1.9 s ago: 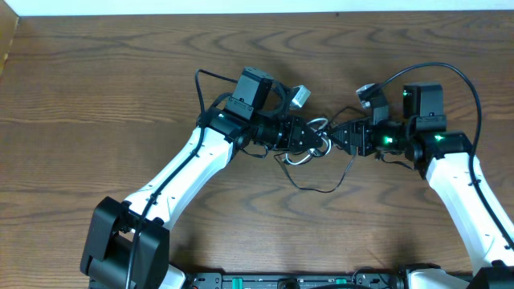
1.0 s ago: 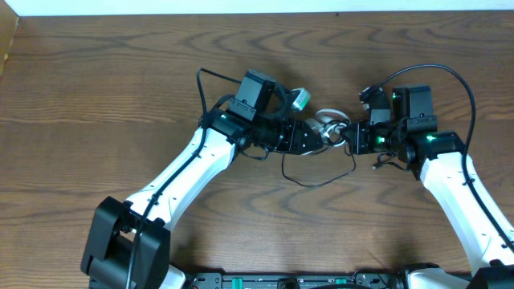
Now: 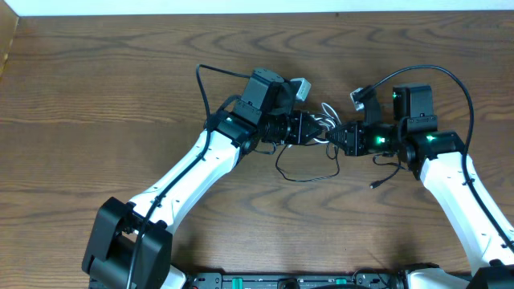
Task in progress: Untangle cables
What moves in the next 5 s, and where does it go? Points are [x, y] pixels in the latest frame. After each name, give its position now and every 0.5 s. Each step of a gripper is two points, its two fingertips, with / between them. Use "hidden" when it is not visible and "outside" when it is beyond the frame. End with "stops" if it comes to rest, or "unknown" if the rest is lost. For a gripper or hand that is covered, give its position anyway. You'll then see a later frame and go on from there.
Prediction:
white cable: [323, 124] [324, 132] [325, 136] [323, 138] [321, 140] [313, 152] [313, 158] [314, 162] [316, 165] [311, 159] [307, 153]
thick black cable: [349, 147] [351, 149] [353, 149] [352, 149] [352, 150] [346, 157] [346, 159] [346, 160] [347, 161] [339, 150] [331, 139]
thin black cable: [312, 156] [315, 158] [318, 159] [317, 161] [316, 163] [310, 170] [314, 176] [319, 181] [324, 186] [322, 180] [320, 174]
robot's left gripper: [318, 130]/[321, 130] [322, 138]/[323, 138] [312, 132]/[324, 133] [301, 118]/[316, 120] [316, 141]/[328, 145] [317, 128]/[329, 132] [305, 144]/[316, 147] [312, 151]/[325, 155] [305, 152]/[319, 157] [310, 147]/[312, 148] [298, 134]/[299, 134]
robot's right gripper: [328, 136]/[328, 136] [339, 141]/[339, 141] [341, 139]/[341, 139] [336, 141]/[336, 141] [334, 140]/[334, 140] [328, 151]/[328, 151] [324, 150]/[324, 150] [325, 149]/[325, 149] [324, 148]/[324, 148] [323, 149]/[334, 143] [332, 134]/[339, 133]

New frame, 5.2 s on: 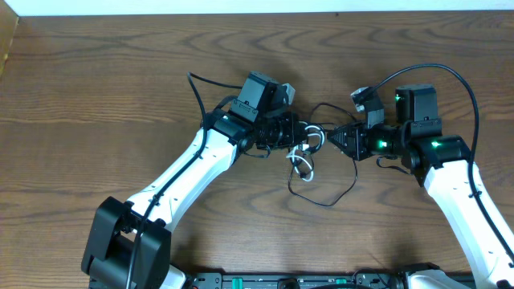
white cable: [305, 150] [307, 154] [310, 152] [312, 152] [316, 160] [312, 168] [310, 169] [318, 169] [310, 164] [302, 160] [266, 140]
thick black cable: [328, 135] [330, 137] [331, 137] [331, 139] [331, 140] [324, 140] [322, 141] [329, 142] [327, 137] [326, 132] [319, 125]
thin black cable: [320, 172] [321, 174] [321, 172] [321, 173] [323, 175] [317, 175] [310, 176] [311, 178] [306, 171] [302, 163] [274, 147]
robot's left gripper: [306, 136]/[307, 136] [313, 137]/[314, 136] [318, 132]/[319, 131] [321, 134]/[322, 134] [325, 133]/[326, 133] [305, 147]/[306, 146] [314, 141]/[315, 141] [321, 142]/[322, 142] [322, 140]/[323, 140] [283, 133]/[284, 134] [244, 113]/[246, 113]
robot's right gripper: [329, 136]/[335, 134] [329, 141]/[334, 141] [335, 141]/[341, 144] [329, 132]/[339, 138] [330, 141]/[331, 142] [362, 161]/[362, 161] [342, 146]/[354, 147] [329, 141]/[349, 138] [322, 131]/[329, 129] [368, 143]/[368, 143] [396, 144]/[396, 144]

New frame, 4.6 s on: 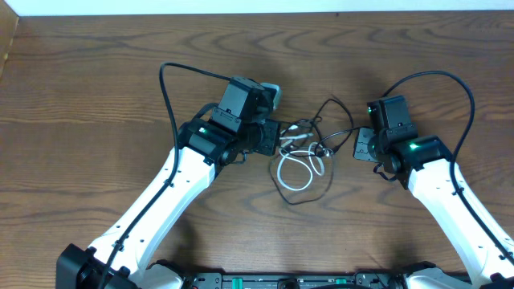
white cable: [300, 160] [258, 136] [258, 135] [262, 141] [255, 147] [243, 150] stops
thick black cable: [326, 131] [317, 123] [359, 111] [381, 111] [378, 130] [371, 159] [367, 159] [365, 157] [365, 157] [365, 154] [364, 151]
thin black cable: [301, 161] [268, 144] [274, 143] [265, 140] [245, 139] [230, 142] [232, 143] stops
robot's left gripper: [274, 130]/[275, 131] [232, 109]/[234, 109] [214, 129]/[216, 129] [197, 131]/[199, 130] [155, 130]/[156, 129] [170, 133]/[171, 132] [188, 134]/[190, 134] [192, 135]/[193, 134] stops
robot's right gripper: [370, 143]/[370, 143] [404, 137]/[404, 137] [455, 87]/[455, 87] outside outside outside [500, 80]/outside [392, 112]/[420, 115] [338, 173]/[360, 153] [334, 196]/[347, 175] [340, 196]/[350, 182]

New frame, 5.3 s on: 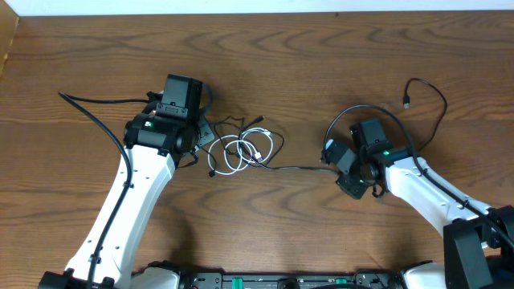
white cable: [240, 149] [251, 142] [293, 112] [276, 118] [273, 119] [273, 119] [278, 118] [285, 115] [284, 119] [281, 131] [277, 142]
thick black cable: [363, 149] [367, 123] [434, 74] [464, 103] [466, 120] [462, 135] [459, 144] stops
thin black cable: [235, 140] [243, 136] [271, 127] [271, 128] [274, 128] [279, 128] [287, 129] [296, 132] [297, 133] [299, 135] [301, 137]
robot's left gripper: [192, 135]/[194, 135] [192, 135]/[194, 135] [192, 135]/[194, 135] [193, 137]/[194, 136] [192, 137]/[194, 136] [197, 133]/[198, 133] [256, 134]/[257, 135] [277, 142]/[278, 143] [280, 145]/[281, 146] [261, 135]/[270, 140] [263, 129]/[277, 133]
robot's right gripper: [343, 178]/[343, 178] [376, 122]/[376, 122] [494, 64]/[494, 64] outside outside [492, 79]/outside [399, 102]/[425, 107] [324, 121]/[349, 127] [305, 130]/[308, 131] [307, 137]/[307, 137] [305, 116]/[305, 116]

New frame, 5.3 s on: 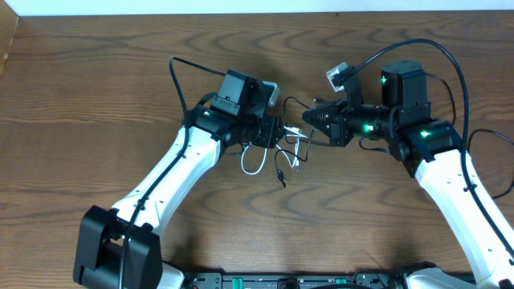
white cable: [275, 149] [278, 154] [280, 157] [279, 156] [274, 155] [270, 153] [260, 151] [247, 150] [245, 146] [258, 141] [271, 135]
thin black cable: [303, 138] [305, 139] [305, 140] [316, 138] [333, 134] [350, 131] [387, 130] [436, 131] [466, 132] stops
robot's left gripper: [269, 128]/[284, 132] [270, 138]/[285, 142] [271, 141]/[285, 135] [263, 158]/[279, 149] [276, 164]/[285, 162] [258, 165]/[259, 165] [235, 157]/[237, 157] [227, 156]/[228, 155] [245, 125]/[246, 125] [261, 104]/[263, 104] [269, 108]/[270, 108]
robot's right gripper: [305, 117]/[305, 117] [313, 121]/[313, 121] [313, 120]/[313, 120] [317, 120]/[317, 120] [317, 120]/[317, 120] [382, 100]/[382, 100] outside outside [501, 92]/[510, 104] [371, 109]/[384, 111] [302, 132]/[316, 118]

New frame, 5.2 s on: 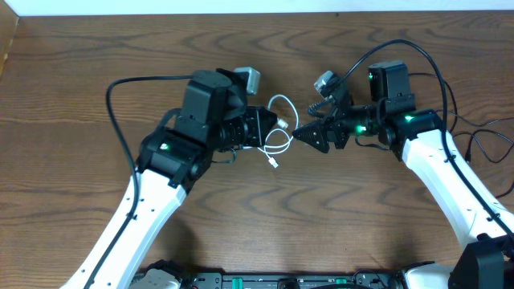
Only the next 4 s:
white cable: [276, 133] [298, 129] [321, 125] [449, 85] [492, 102] [482, 122] [481, 123] [488, 113] [486, 115]
robot's left gripper: [275, 118]/[276, 118] [298, 128]/[299, 128] [268, 133]/[279, 134] [255, 133]/[268, 134] [244, 128]/[256, 128] [231, 126]/[245, 126] [197, 117]/[213, 114] [153, 168]/[191, 152] [158, 177]/[196, 163]
robot's right gripper: [295, 133]/[309, 113] [300, 123]/[303, 118] [334, 103]/[334, 103] outside outside [469, 76]/[507, 92] [380, 99]/[417, 96] [355, 122]/[392, 119] [362, 143]/[400, 144]

